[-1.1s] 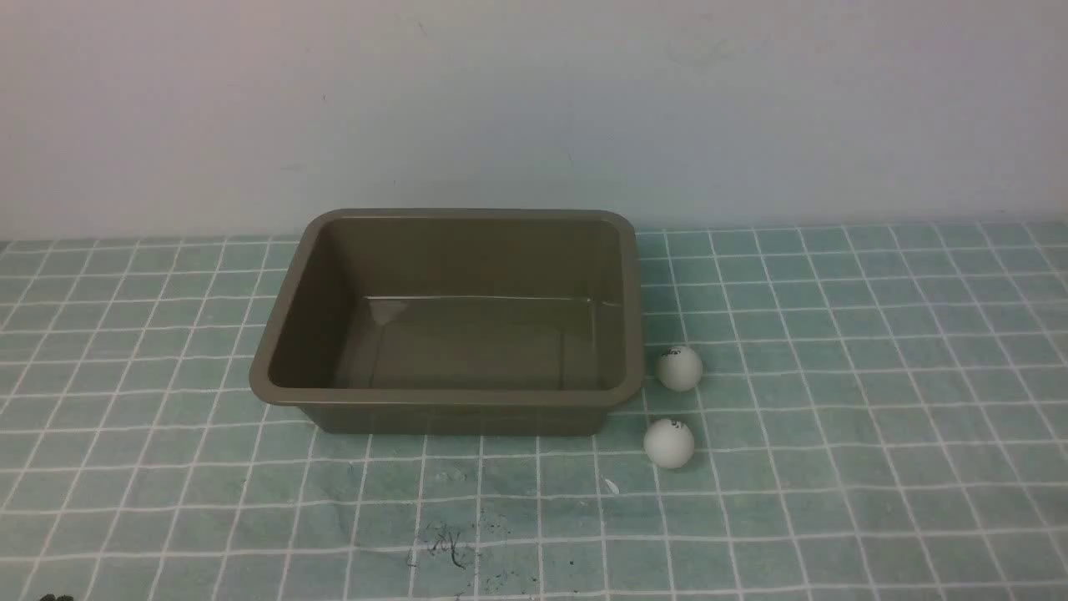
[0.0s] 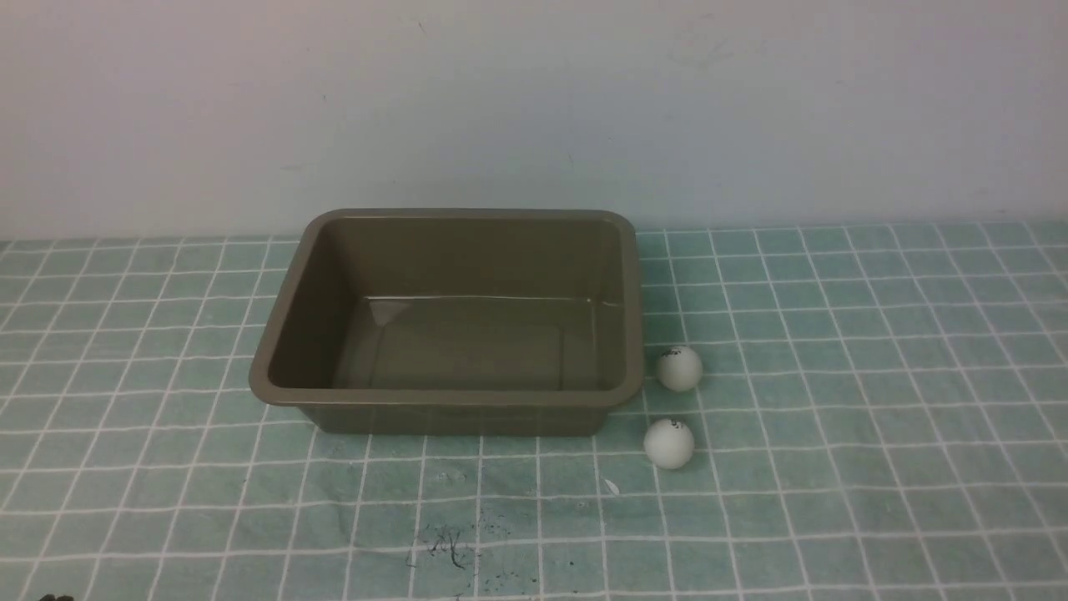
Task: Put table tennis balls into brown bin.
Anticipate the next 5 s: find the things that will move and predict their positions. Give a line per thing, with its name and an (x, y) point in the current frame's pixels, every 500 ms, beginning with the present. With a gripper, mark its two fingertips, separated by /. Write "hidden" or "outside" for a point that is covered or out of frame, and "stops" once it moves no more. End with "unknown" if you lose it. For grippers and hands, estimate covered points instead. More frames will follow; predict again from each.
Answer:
white table tennis ball: (669, 442) (669, 442) (669, 442) hidden hidden (616, 322) (568, 326) (579, 297) stops
white table tennis ball: (679, 367) (679, 367) (679, 367) (679, 367) (679, 367) (679, 367) (679, 367) hidden hidden (512, 335) (462, 328)
robot's right gripper: outside outside (821, 386)/(824, 385) (651, 441)/(702, 417) (659, 451)/(693, 432) (582, 275)/(626, 266) (701, 295)/(768, 279) (664, 380)/(715, 368) (604, 272)/(642, 262) (701, 150)/(756, 128) outside

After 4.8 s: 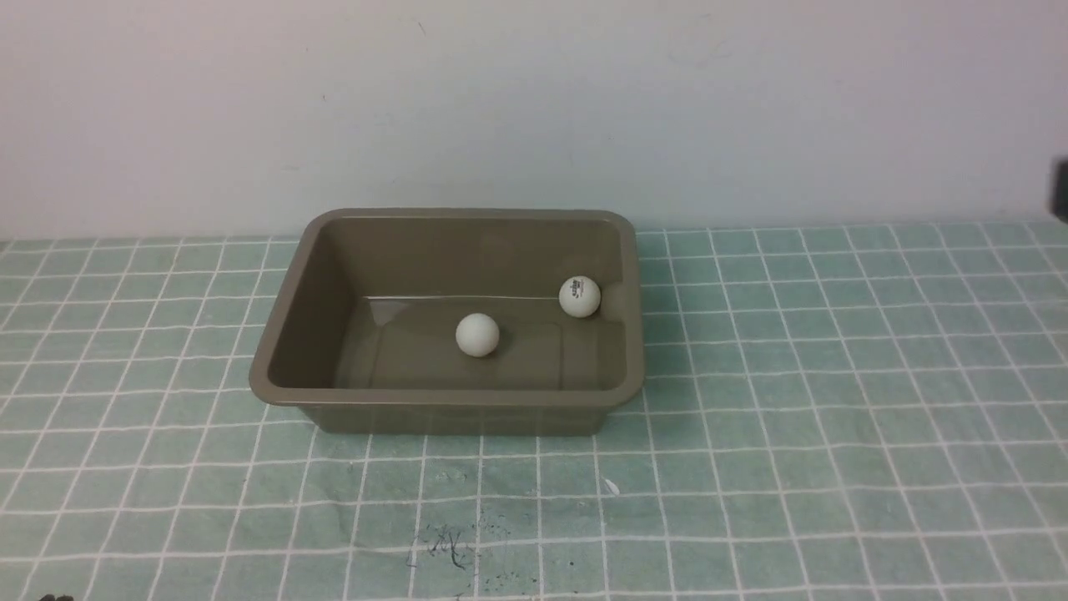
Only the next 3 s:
white table tennis ball: (477, 336) (438, 316) (431, 320) (447, 342) (453, 372) (451, 393) (446, 402)

